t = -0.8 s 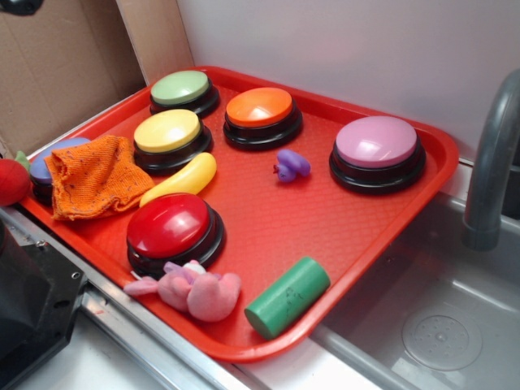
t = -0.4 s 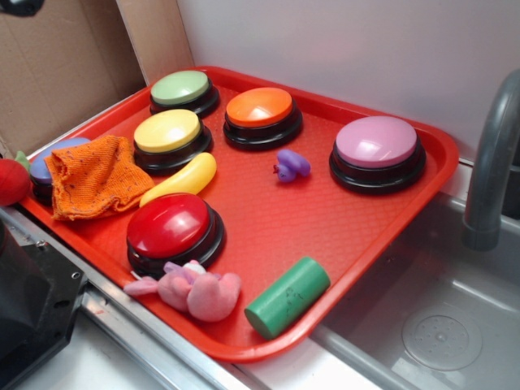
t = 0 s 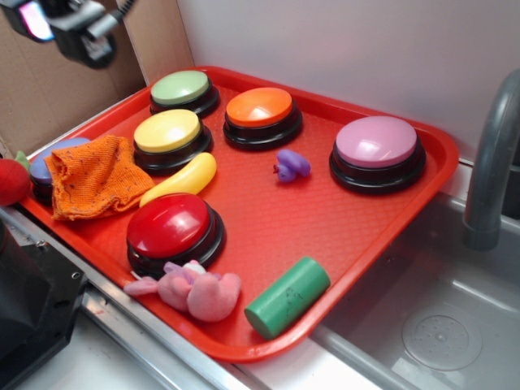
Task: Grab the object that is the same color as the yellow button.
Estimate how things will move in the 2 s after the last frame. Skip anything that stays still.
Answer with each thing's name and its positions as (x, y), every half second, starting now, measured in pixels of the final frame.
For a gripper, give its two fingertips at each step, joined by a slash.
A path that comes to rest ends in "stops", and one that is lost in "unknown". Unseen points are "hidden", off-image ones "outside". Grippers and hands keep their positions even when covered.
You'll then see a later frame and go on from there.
robot's right gripper: (50, 39)/(95, 57) (130, 99)/(178, 119) (165, 164)/(212, 179) (178, 180)/(223, 194) (182, 186)/(213, 194)

